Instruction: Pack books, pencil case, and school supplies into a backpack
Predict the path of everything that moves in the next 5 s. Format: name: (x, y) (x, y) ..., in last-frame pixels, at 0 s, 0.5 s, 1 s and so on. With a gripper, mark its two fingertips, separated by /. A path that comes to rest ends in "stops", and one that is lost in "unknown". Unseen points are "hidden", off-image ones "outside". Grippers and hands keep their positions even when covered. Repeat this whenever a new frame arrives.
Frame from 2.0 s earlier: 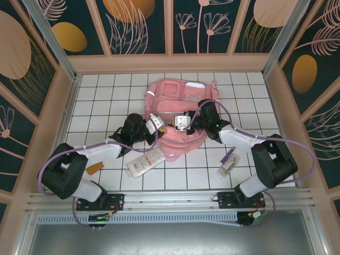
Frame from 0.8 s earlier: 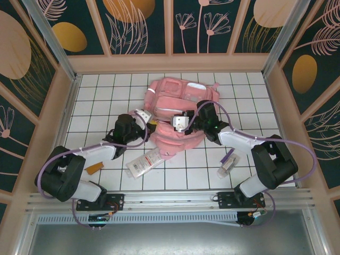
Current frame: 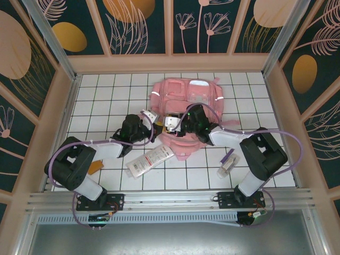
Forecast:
pink backpack: (186, 114) (183, 115) (180, 115) (181, 115) (181, 115) (181, 113) (181, 110) (181, 107) stops
left gripper: (162, 124)/(161, 126) (154, 117)/(154, 119) (149, 110)/(149, 112) (157, 110)/(157, 117) (170, 114)/(170, 127) (174, 117)/(173, 128) (175, 120)/(174, 126) (176, 120)/(175, 123) (177, 117)/(177, 120) (180, 120)/(180, 123) (181, 119)/(180, 122)
right gripper: (168, 116)/(167, 131) (169, 123)/(170, 133) (171, 123)/(174, 136) (188, 110)/(188, 124) (216, 90)/(212, 103) (219, 89)/(214, 102) (214, 92)/(211, 105) (212, 97)/(209, 108) (212, 101)/(210, 110) (212, 101)/(209, 110) (208, 101)/(206, 109)

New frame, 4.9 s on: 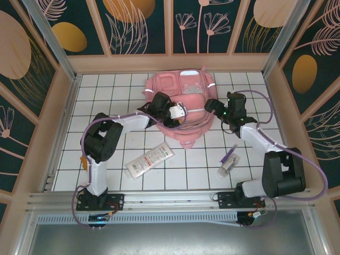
flat clear packet with white label: (150, 160) (150, 160) (150, 160) (150, 160) (150, 160) (150, 160) (150, 160) (150, 160) (151, 159) (156, 153) (152, 163)
left gripper: (181, 120)/(180, 122) (180, 118)/(180, 121) (180, 117)/(180, 120) (176, 105)/(175, 108) (173, 97)/(172, 99) (173, 95)/(172, 97) (172, 93)/(171, 95) (170, 92)/(169, 95) (169, 92)/(168, 95) stops
right gripper: (209, 101)/(206, 109) (207, 102)/(205, 109) (206, 102)/(204, 110) (221, 113)/(218, 120) (227, 127)/(223, 135) (200, 140)/(197, 151) (158, 146)/(162, 165) (145, 148)/(152, 169) (148, 154)/(151, 165) (155, 152)/(156, 158) (170, 118)/(170, 136)

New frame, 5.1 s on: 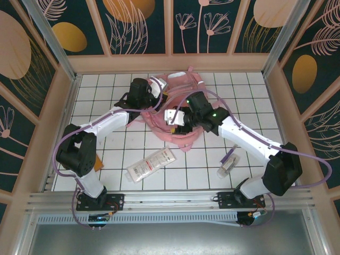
flat clear packet with white label: (151, 165) (151, 165) (151, 165) (151, 164) (151, 164) (163, 152) (192, 121) (221, 91) (224, 90) (220, 96) (216, 111)
left gripper: (167, 94)/(166, 97) (159, 94)/(165, 105) (140, 148)/(147, 155) (136, 160)/(140, 168) (135, 171)/(137, 177) (140, 164)/(142, 169) (150, 139)/(151, 151) (160, 115)/(161, 132) (164, 111)/(165, 122) (168, 112)/(167, 115) (171, 92)/(170, 95)
right gripper: (173, 111)/(173, 132) (164, 146)/(171, 167) (163, 148)/(167, 166) (160, 151)/(162, 162) (164, 152)/(166, 159) (175, 142)/(177, 147) (203, 120)/(204, 125) (230, 98)/(231, 102) (234, 98)/(234, 102) (232, 103)/(232, 106) (228, 115)/(227, 119)

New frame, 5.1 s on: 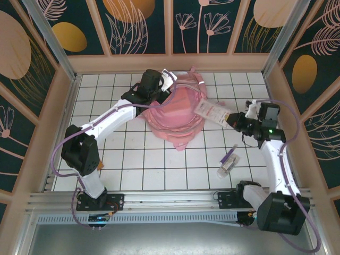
pink backpack: (174, 107) (177, 109) (179, 111) stops
flat clear packet with white label: (215, 114) (183, 115) (185, 107) (190, 98) hidden hidden hidden hidden hidden hidden hidden
small orange notebook: (92, 162) (92, 162) (92, 162) (92, 162) (92, 162) (92, 162) (92, 162) (105, 154) (125, 142) (126, 141) (128, 140)
left gripper: (172, 89)/(171, 92) (172, 89)/(171, 92) (173, 90)/(172, 93) (174, 91)/(173, 94) (170, 91)/(173, 98) (144, 98)/(151, 108) (106, 123)/(116, 129) (108, 143)/(119, 140) (121, 145)/(131, 133) (118, 149)/(124, 142) (119, 149)/(125, 142)
right gripper: (227, 117)/(226, 121) (199, 114)/(198, 118) (196, 109)/(197, 112) (195, 104)/(197, 106) (207, 103)/(207, 107) (215, 98)/(208, 106) (197, 95)/(183, 107) (176, 105)/(165, 117) (159, 106)/(151, 118) (130, 114)/(126, 127) (130, 124)/(130, 130)

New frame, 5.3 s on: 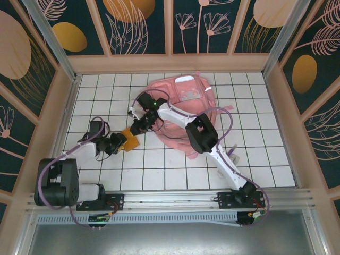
pink backpack: (180, 112) (180, 112) (180, 112) (180, 112) (180, 111) (182, 110) (189, 111) (190, 112) (192, 112) stops
small orange notebook: (129, 140) (175, 97) (217, 90) (227, 95) (227, 101) (221, 104) (205, 111) hidden hidden hidden hidden
left gripper: (120, 149)/(125, 142) (140, 117)/(148, 119) (169, 114)/(173, 127) (180, 121)/(180, 131) (182, 128)/(181, 131) (184, 117)/(183, 120) (190, 90)/(189, 93) (190, 90)/(189, 93) (190, 92)/(189, 94) stops
right gripper: (131, 129)/(132, 132) (181, 93)/(181, 96) (222, 90)/(222, 94) (232, 96)/(232, 99) (232, 102)/(232, 105) (227, 105)/(226, 108) (211, 111)/(210, 114) (214, 109)/(215, 116) (219, 106)/(220, 118) (222, 115)/(227, 130) (224, 146)/(236, 162)

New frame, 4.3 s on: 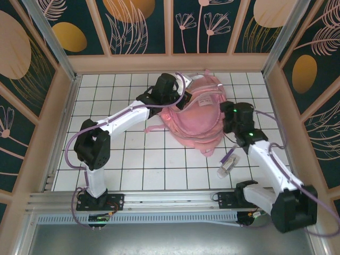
pink backpack: (193, 112) (193, 112) (192, 111) (192, 110) (190, 110) (180, 113) (166, 116) (159, 116) (159, 115) (161, 114) (164, 114)
left gripper: (190, 93)/(189, 96) (190, 94)/(189, 96) (179, 89)/(184, 95) (168, 92)/(176, 102) (167, 114)/(171, 125) (159, 127)/(162, 140) (148, 132)/(149, 144) (145, 135)/(144, 146) (149, 130)/(149, 141) (154, 125)/(154, 132) (157, 122)/(158, 126)
right gripper: (222, 105)/(224, 120) (224, 136)/(233, 152) (225, 132)/(229, 145) (215, 109)/(211, 117) (206, 105)/(204, 111) (198, 103)/(197, 109) (188, 103)/(188, 110) (182, 113)/(182, 119) (183, 110)/(183, 116) (183, 108)/(182, 114) (178, 117)/(177, 124)

